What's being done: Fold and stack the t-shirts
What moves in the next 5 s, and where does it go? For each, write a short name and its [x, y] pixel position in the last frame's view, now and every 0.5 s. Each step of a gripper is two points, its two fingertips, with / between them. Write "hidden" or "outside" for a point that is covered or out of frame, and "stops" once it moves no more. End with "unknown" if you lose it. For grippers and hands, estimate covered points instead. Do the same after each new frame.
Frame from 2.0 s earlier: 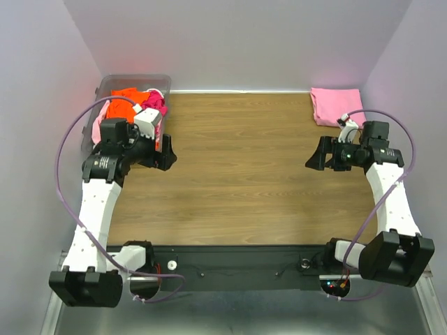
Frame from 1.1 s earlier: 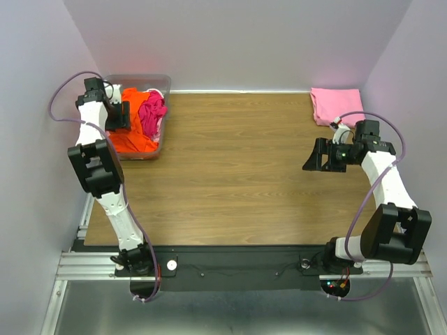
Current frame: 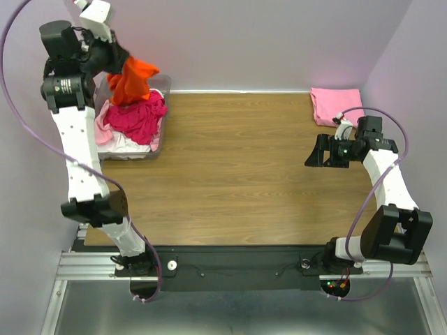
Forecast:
orange t-shirt: [131, 80] [210, 112] [220, 185] [220, 190] [220, 190] [229, 183] [240, 175] [247, 177] [241, 180] [232, 179] [224, 179]
robot's left gripper: [129, 51]/[129, 51] [181, 23]/[181, 23] [174, 119]/[184, 122] [185, 143]/[193, 152] [198, 160]/[207, 168] [203, 157]/[203, 157] [190, 137]/[190, 137] [174, 189]/[174, 189] [178, 187]/[178, 187] [170, 207]/[170, 211] [201, 130]/[207, 140]
robot's right gripper: [306, 163]/[323, 164] [306, 163]/[323, 164] [304, 163]/[321, 164] [269, 192]/[282, 189] [257, 198]/[266, 193] [257, 197]/[257, 197] [303, 165]/[303, 165] [309, 185]/[309, 185] [317, 130]/[317, 130] [264, 143]/[264, 143] [226, 145]/[226, 145]

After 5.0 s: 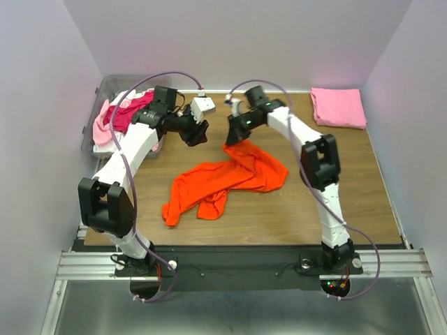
orange t-shirt: [223, 179] [219, 180] [218, 181] [218, 180] [215, 166] [213, 162] [221, 156] [235, 144] [241, 149] [239, 166] [239, 167]
robot's left gripper: [201, 130]/[207, 140] [200, 130]/[209, 139] [214, 152]/[222, 162] [214, 154]/[214, 154] [217, 95]/[217, 95] [211, 88]/[211, 88] [200, 88]/[200, 88] [194, 91]/[194, 91] [183, 139]/[183, 139] [175, 164]/[175, 164] [177, 165]/[177, 165]
robot's right gripper: [226, 145]/[226, 145] [255, 133]/[263, 133] [264, 163]/[272, 161] [267, 168]/[271, 167] [265, 161]/[273, 157] [255, 150]/[261, 143] [232, 176]/[233, 173] [274, 142]/[274, 142] [278, 169]/[286, 161] [291, 171]/[297, 166] [285, 181]/[288, 175]

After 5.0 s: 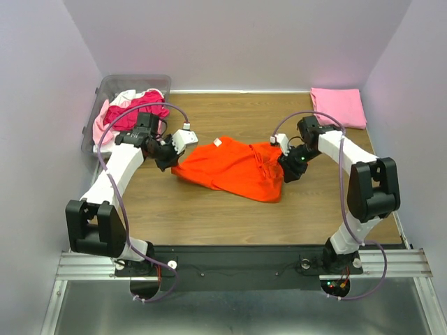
orange t-shirt: [239, 167] [239, 167] [236, 163] [231, 155] [226, 155] stops
robot's left gripper: [177, 164]/[177, 164] [177, 164]/[177, 164] [170, 144]/[170, 144] [161, 126]/[161, 126] [161, 123]/[161, 123] [165, 123]/[165, 123] [169, 135]/[169, 135] stops
robot's right gripper: [285, 182]/[288, 176] [278, 184]/[280, 178] [289, 169]/[289, 169] [272, 159]/[272, 159] [226, 181]/[229, 173] [227, 168]/[228, 159] [219, 179]/[217, 168] [219, 183]/[218, 173] [218, 176]/[218, 176] [223, 171]/[223, 171] [226, 175]/[226, 175]

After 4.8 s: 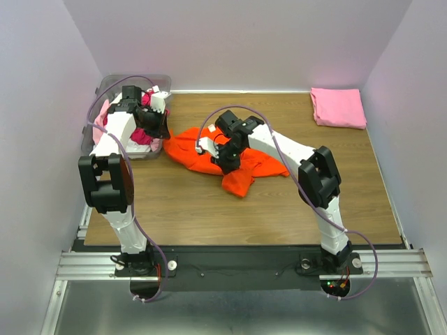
orange t-shirt: [225, 157] [225, 157] [225, 157] [225, 157] [225, 157] [225, 157] [229, 151] [233, 147] [236, 125] [239, 99] [261, 109]
robot's left gripper: [170, 137]/[170, 137] [170, 137]/[170, 137] [170, 138]/[170, 138] [170, 138]/[170, 138] [171, 139]/[171, 139] [171, 139]/[171, 139] [159, 123]/[159, 123] [158, 122]/[158, 122] [154, 96]/[154, 96] [148, 54]/[148, 54] [127, 68]/[127, 68]
robot's right gripper: [225, 174]/[225, 173] [227, 177]/[227, 175] [228, 178]/[228, 175] [227, 177]/[227, 175] [224, 175]/[224, 172] [225, 175]/[225, 175] [277, 127]/[277, 127] [300, 129]/[300, 129] [323, 106]/[323, 106] [357, 63]/[357, 63] [437, 63]/[437, 63]

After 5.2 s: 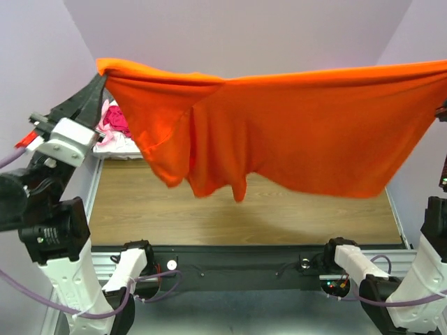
orange t-shirt: [271, 126] [268, 108] [265, 82] [264, 97] [263, 153] [260, 194] [254, 192] [255, 183] [256, 180] [254, 184] [254, 184]
robot's left gripper: [105, 65]/[105, 65] [117, 83]/[117, 83] [131, 43]/[131, 43] [120, 77]/[120, 77] [114, 93]/[114, 93] [164, 147]/[164, 147] [176, 137]/[176, 137] [181, 118]/[181, 118] [180, 111]/[186, 113] [177, 145]/[179, 147] [182, 169]/[184, 170]
robot's right gripper: outside outside [403, 38]/[403, 38] outside outside [346, 133]/[346, 133] [334, 137]/[334, 137] [332, 130]/[332, 130] [325, 123]/[340, 123] [328, 145]/[334, 144] [320, 187]/[323, 186]

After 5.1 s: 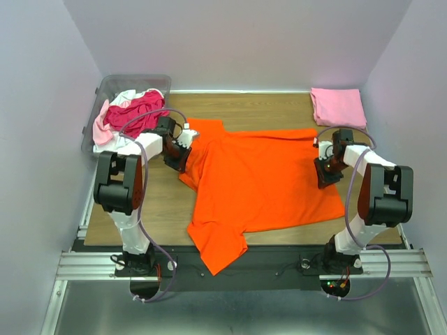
orange t-shirt: [254, 184] [253, 171] [254, 164] [254, 164] [253, 165] [252, 166] [253, 166] [252, 166] [252, 167] [253, 173] [256, 181]
robot's left gripper: [182, 170]/[184, 171] [177, 148]/[177, 148] [177, 141]/[181, 144] [184, 177]/[185, 178] [191, 177]/[192, 178] [162, 181]/[164, 184] [207, 173]/[208, 178] [223, 227]/[223, 229] [229, 216]/[228, 219] [193, 193]/[194, 196] [190, 208]/[190, 210]
robot's right gripper: [322, 187]/[325, 186] [326, 176]/[329, 176] [319, 166]/[325, 165] [317, 180]/[322, 179] [319, 183]/[323, 182] [323, 185]/[327, 183] [317, 173]/[323, 172] [322, 192]/[327, 190] [326, 192]/[331, 189] [325, 194]/[330, 192] [328, 209]/[333, 206]

